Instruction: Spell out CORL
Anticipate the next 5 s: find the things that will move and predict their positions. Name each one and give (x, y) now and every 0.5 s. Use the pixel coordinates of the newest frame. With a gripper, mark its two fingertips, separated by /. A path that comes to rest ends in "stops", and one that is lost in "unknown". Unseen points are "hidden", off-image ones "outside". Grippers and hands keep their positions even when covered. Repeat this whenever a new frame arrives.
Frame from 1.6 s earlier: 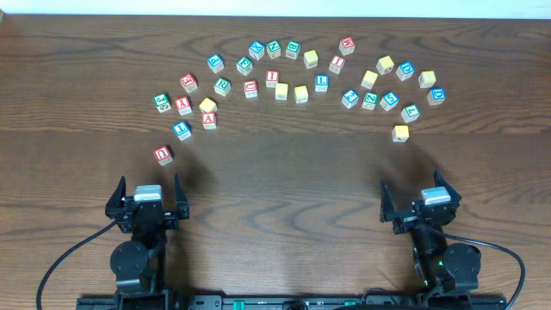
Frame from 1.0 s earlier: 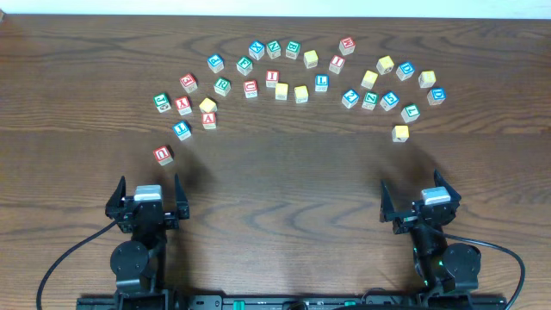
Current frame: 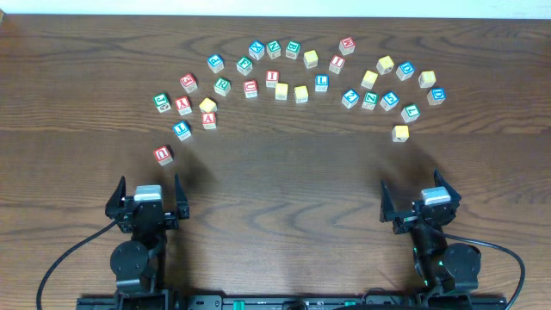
robot's left gripper: (127, 178)/(175, 176) (127, 178)/(175, 176) (127, 178)/(175, 176) (127, 178)/(175, 176) (127, 178)/(175, 176) (126, 178)/(175, 176) (126, 178)/(174, 176) (117, 163)/(169, 161) (121, 135)/(172, 139) (120, 117)/(172, 123) (131, 91)/(178, 95)
robot's right gripper: (384, 181)/(430, 171) (384, 181)/(430, 171) (384, 181)/(430, 171) (384, 181)/(430, 171) (384, 181)/(430, 171) (384, 181)/(430, 171) (385, 179)/(432, 169) (388, 176)/(438, 165) (393, 162)/(445, 149) (390, 128)/(440, 111) (374, 81)/(418, 61)

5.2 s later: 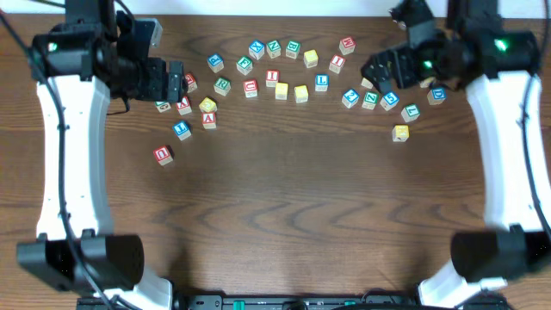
robot's left gripper: (141, 84)/(185, 87) (147, 81)/(190, 83) (146, 75)/(187, 69) (137, 84)/(173, 73) (176, 92)/(210, 83) (202, 95)/(236, 89) (210, 95)/(244, 91) (218, 88)/(251, 84) (271, 91)/(302, 90) (296, 94)/(319, 93) (294, 96)/(315, 93)
robot's right gripper: (362, 70)/(402, 54) (329, 84)/(364, 67) (319, 87)/(353, 70) (332, 77)/(371, 72) (343, 72)/(383, 74) (344, 72)/(383, 75) (353, 72)/(374, 74) (338, 73)/(376, 75) (391, 80)/(433, 90) (397, 86)/(440, 95) (397, 89)/(440, 96)

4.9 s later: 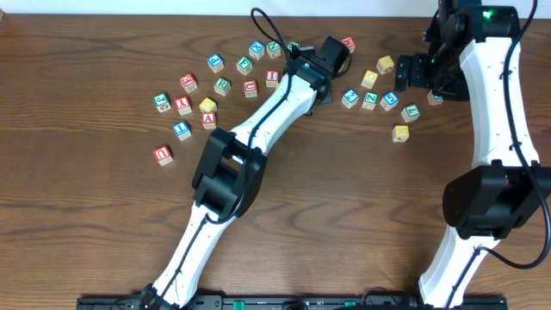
yellow letter C block: hidden hidden hidden hidden hidden hidden (270, 131) (257, 132) (257, 136) (258, 138) (257, 143)
robot's left gripper: (293, 95)/(315, 92) (296, 91)/(316, 88) (293, 95)/(312, 93) (297, 94)/(308, 93) (293, 97)/(303, 98) (273, 125)/(283, 127) (262, 128)/(273, 129) (252, 131)/(261, 131) (253, 133)/(263, 133) (254, 135)/(263, 135) (251, 144)/(265, 146)

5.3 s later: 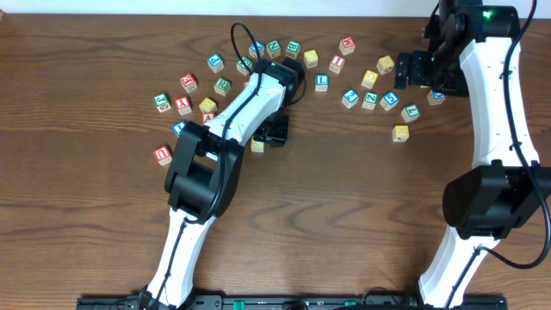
robot's left gripper: (249, 142)/(270, 146) (241, 105)/(264, 106) (161, 74)/(199, 65) (113, 88)/(152, 72) (112, 90)/(151, 74) (117, 101)/(155, 85) stops
robot's right gripper: (397, 85)/(441, 91) (396, 81)/(440, 87) (361, 67)/(401, 72) (309, 59)/(344, 58) (300, 40)/(331, 38) (296, 61)/(323, 57) (298, 58)/(324, 54) (301, 61)/(318, 58) (305, 59)/(317, 58) (308, 59)/(316, 58) (309, 55)/(316, 54)

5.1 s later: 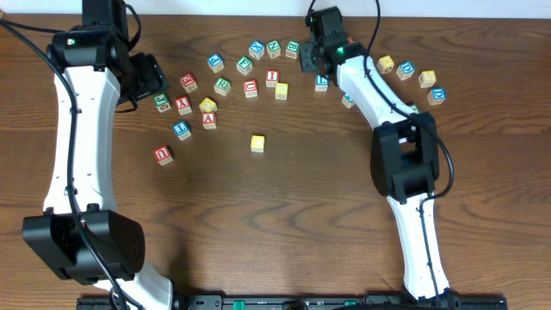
yellow letter O block: hidden hidden hidden (298, 140) (290, 145) (280, 151) (280, 153) (280, 152) (280, 152) (279, 151) (275, 149)
robot's left gripper: (117, 100)/(155, 85) (117, 98)/(155, 83) (117, 96)/(155, 81) (117, 96)/(155, 80) (117, 96)/(155, 80) (117, 96)/(155, 80) (117, 96)/(155, 80) (117, 96)/(155, 81) (117, 98)/(155, 82) (125, 96)/(163, 82) (135, 95)/(173, 82)
robot's right gripper: (310, 53)/(317, 52) (310, 77)/(317, 76) (301, 119)/(308, 118) (293, 146)/(300, 145) (289, 147)/(295, 143) (272, 153)/(277, 146) (278, 155)/(286, 145) (275, 135)/(288, 123) (306, 151)/(306, 151) (290, 161)/(290, 161) (284, 155)/(284, 155)

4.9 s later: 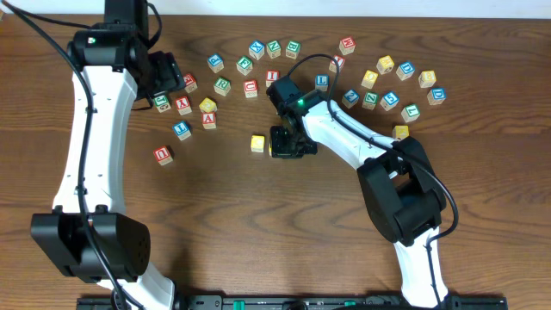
robot's left gripper: (134, 95)/(172, 82) (135, 95)/(173, 82) (138, 94)/(176, 82) (138, 94)/(176, 82) (139, 95)/(177, 83) (141, 95)/(177, 82) (164, 90)/(201, 79) (192, 79)/(228, 72) (201, 73)/(234, 72) (208, 78)/(238, 81) (211, 88)/(241, 91)
robot's right gripper: (285, 156)/(285, 156) (283, 152)/(283, 152) (287, 151)/(288, 151) (331, 99)/(348, 100) (362, 80)/(382, 83) (365, 75)/(386, 78) (362, 80)/(383, 84) (360, 82)/(385, 87) (360, 86)/(387, 91) stops

